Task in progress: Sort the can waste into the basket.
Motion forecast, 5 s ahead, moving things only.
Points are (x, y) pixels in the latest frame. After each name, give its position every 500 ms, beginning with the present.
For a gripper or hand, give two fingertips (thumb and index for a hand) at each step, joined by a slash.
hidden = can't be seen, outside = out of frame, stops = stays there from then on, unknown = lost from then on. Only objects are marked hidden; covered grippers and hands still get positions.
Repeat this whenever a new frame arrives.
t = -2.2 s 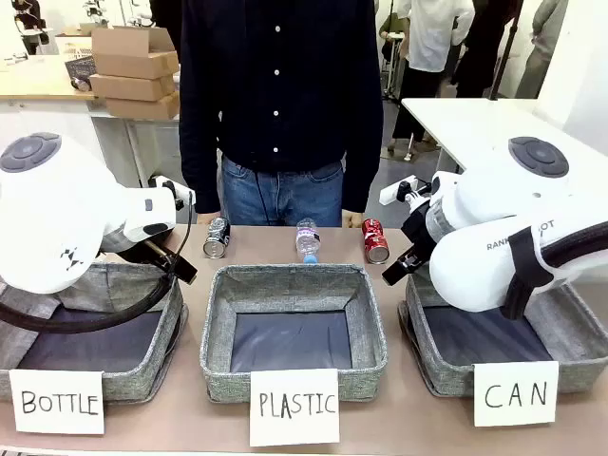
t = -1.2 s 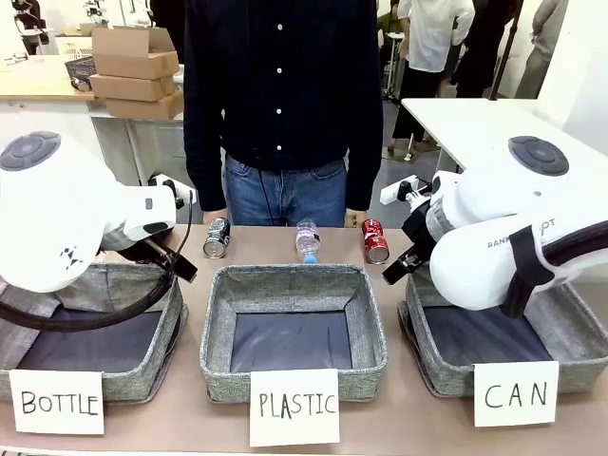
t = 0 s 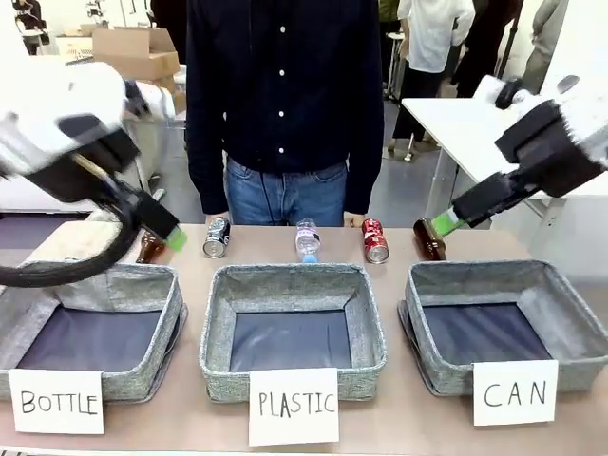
brown glass bottle: (156, 238) (156, 238) (156, 238) (154, 239) (178, 198) (251, 47) hidden hidden (95, 337) stops
hand on the left: (226, 231)/(219, 240) (226, 231)/(219, 240) (220, 211)/(216, 222) (197, 214)/(185, 221) (195, 198)/(168, 200) (258, 49)/(244, 48) outside outside (118, 335)/(67, 337) (149, 298)/(113, 303) (180, 261)/(159, 268)
hand on the right: (346, 227)/(352, 235) (346, 228)/(352, 236) (346, 228)/(353, 236) (347, 228)/(353, 235) (346, 227)/(353, 235) (344, 228)/(350, 235) (344, 228)/(351, 236) (344, 225)/(350, 232) (344, 220)/(349, 228) (337, 222)/(343, 228) (330, 223)/(336, 229)
robot's left gripper: (177, 248)/(137, 223) (113, 163)/(113, 184) (62, 98)/(83, 148) (59, 108)/(82, 156) stops
robot's right gripper: (469, 221)/(438, 229) (498, 214)/(510, 173) (524, 202)/(548, 143) (526, 202)/(552, 142) (525, 206)/(548, 147) (467, 203)/(435, 174) (492, 217)/(449, 203) (432, 201)/(394, 199) (391, 217)/(357, 220) (390, 242)/(357, 245) (391, 245)/(358, 248)

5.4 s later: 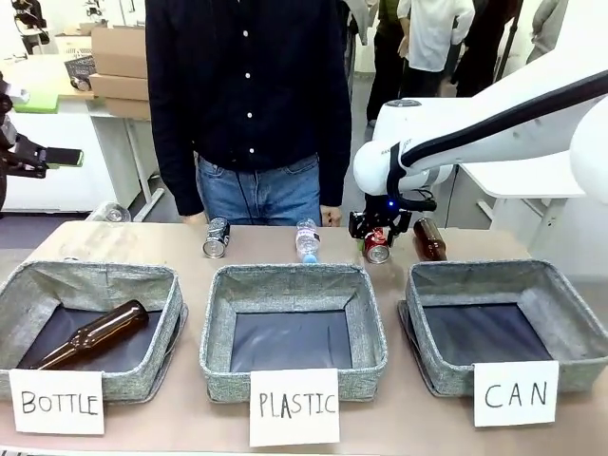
red soda can: (375, 240) (379, 240) (391, 228) (431, 210) (487, 256) (506, 290) (501, 317) (495, 343) (494, 349) stops
small water bottle with blue cap: (308, 240) (308, 240) (305, 240) (294, 239) hidden hidden hidden (282, 335) (285, 337) (290, 338) (296, 340)
hand on the left: (204, 231)/(197, 240) (213, 230)/(205, 240) (228, 228)/(219, 238) (224, 228)/(215, 238) (225, 229)/(217, 238) (223, 228)/(215, 238) (219, 227)/(210, 237) (214, 226)/(206, 236) (213, 228)/(206, 238) (216, 229)/(208, 239) (220, 229)/(212, 239)
hand on the right: (324, 224)/(332, 229) (323, 218)/(328, 224) (293, 197)/(297, 207) (281, 235)/(302, 241) outside outside outside (285, 287)/(287, 311) (318, 246)/(323, 257) (334, 225)/(341, 230) (334, 225)/(341, 229)
robot's right gripper: (379, 249)/(370, 249) (383, 249)/(366, 250) (390, 239)/(373, 240) (447, 214)/(430, 214) (521, 279)/(507, 281) (524, 278)/(498, 281) (526, 274)/(498, 277) (511, 261)/(486, 254) (498, 185)/(502, 139) (500, 202)/(496, 161) (501, 201)/(498, 161)

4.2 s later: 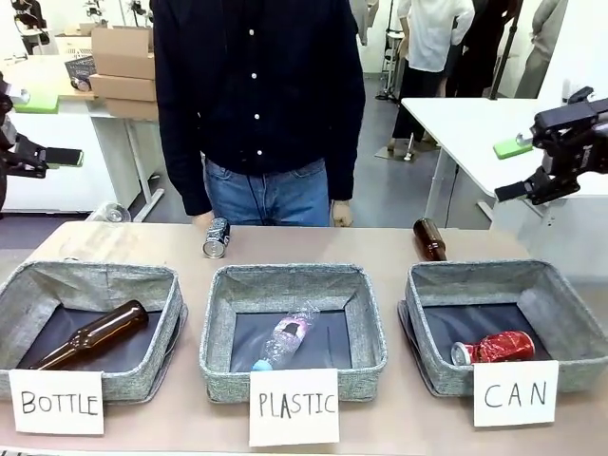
small water bottle with blue cap: (287, 337) (293, 339) (298, 340) (304, 342) stops
hand on the left: (214, 229)/(206, 239) (218, 229)/(210, 239) (221, 229)/(213, 239) (225, 229)/(217, 238) (226, 229)/(218, 238) stops
robot's left gripper: (59, 107)/(82, 155) (59, 107)/(82, 155) (59, 107)/(82, 155) (115, 131)/(105, 163) (178, 163)/(143, 172) (178, 163)/(143, 172) (180, 169)/(143, 175) (184, 179)/(147, 183) (215, 213)/(183, 219) (233, 224)/(203, 232) (224, 238)/(217, 240)

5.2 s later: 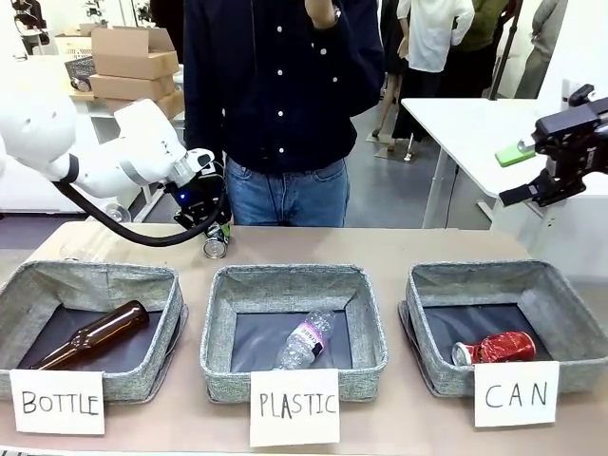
black soda can: (217, 237) (213, 230) (193, 250) (210, 253) (321, 264) (436, 263) (477, 270) (465, 304) (461, 317) stops
hand on the left: (231, 228)/(222, 238) (231, 228)/(222, 238) (231, 228)/(222, 238) (231, 228)/(222, 239) (231, 229)/(222, 239) (231, 229)/(222, 239) (232, 229)/(223, 239) (231, 229)/(223, 239) (231, 229)/(222, 239) (247, 162)/(241, 175) outside
robot's left gripper: (227, 236)/(215, 239) (225, 226)/(209, 230) (207, 257)/(197, 253) (208, 249)/(196, 245) (339, 275)/(334, 260) (452, 267)/(455, 248) (489, 279)/(493, 254) (478, 282)/(484, 252) (449, 273)/(450, 243) (338, 254)/(325, 236) (199, 171)/(195, 194)
robot's right gripper: (502, 201)/(498, 160) (502, 200)/(498, 160) (503, 199)/(499, 159) (503, 200)/(499, 159) (598, 192)/(592, 153) outside outside outside outside (600, 176)/(589, 141) (468, 155)/(472, 97)

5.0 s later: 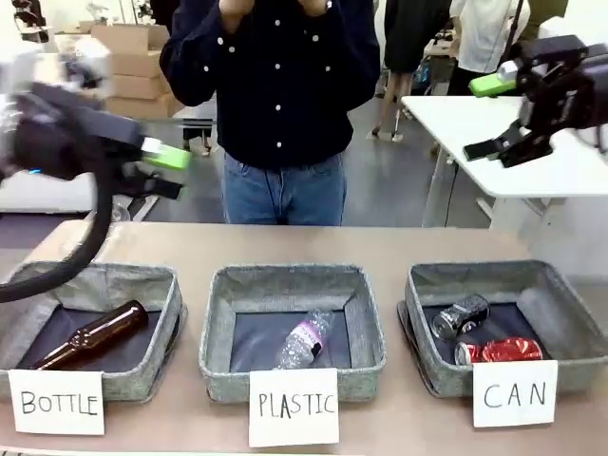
brown glass bottle: (93, 337) (93, 337) (93, 337) (93, 337) (87, 336) (76, 326) stops
brown glass bottle: hidden hidden hidden (96, 284) (112, 339) (122, 341) stops
large clear plastic container: (97, 234) (97, 234) (97, 234) (97, 234) (97, 234) (97, 234) (97, 234) (97, 234) (97, 234) (127, 211) (250, 129)
hand on the left: outside outside outside (117, 292)/(66, 282) (140, 342)/(88, 336) (159, 310)/(121, 317) (242, 204)/(234, 212) (226, 212)/(219, 219) (196, 220)/(181, 226) (156, 208)/(109, 212) (271, 138)/(239, 154)
hand on the right: outside outside (343, 224)/(350, 228) (341, 222)/(346, 226) (341, 219)/(346, 225) (341, 221)/(345, 227) (333, 225)/(339, 229) (329, 225)/(336, 229) (328, 225)/(336, 229) (340, 226)/(348, 230) (345, 225)/(352, 228)
robot's left gripper: (199, 171)/(195, 194) (110, 117)/(134, 162) (140, 136)/(154, 176) stops
robot's right gripper: (468, 155)/(472, 97) (476, 163)/(485, 95) (468, 164)/(476, 97) stops

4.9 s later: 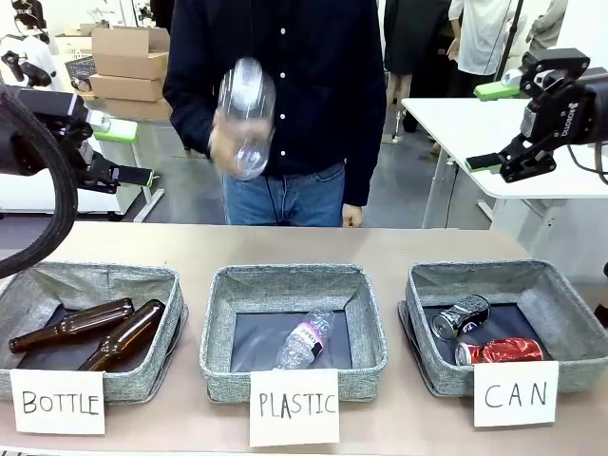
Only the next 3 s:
small water bottle with blue cap: (304, 342) (304, 342) (304, 342) (309, 340) (317, 337) stops
large clear plastic container: (246, 118) (268, 172) (290, 225) (293, 272) (283, 313) (279, 330) (279, 330)
hand on the left: (270, 131)/(237, 143) (274, 167)/(243, 197) (278, 202)/(249, 250) (269, 218)/(243, 262) (252, 221)/(229, 245) (231, 224)/(218, 236) (214, 230)/(206, 239)
hand on the right: (345, 225)/(351, 228) (346, 225)/(352, 228) (346, 225)/(353, 228) (346, 225)/(352, 228) (344, 224)/(350, 227) (334, 225)/(341, 228) (327, 225)/(335, 228)

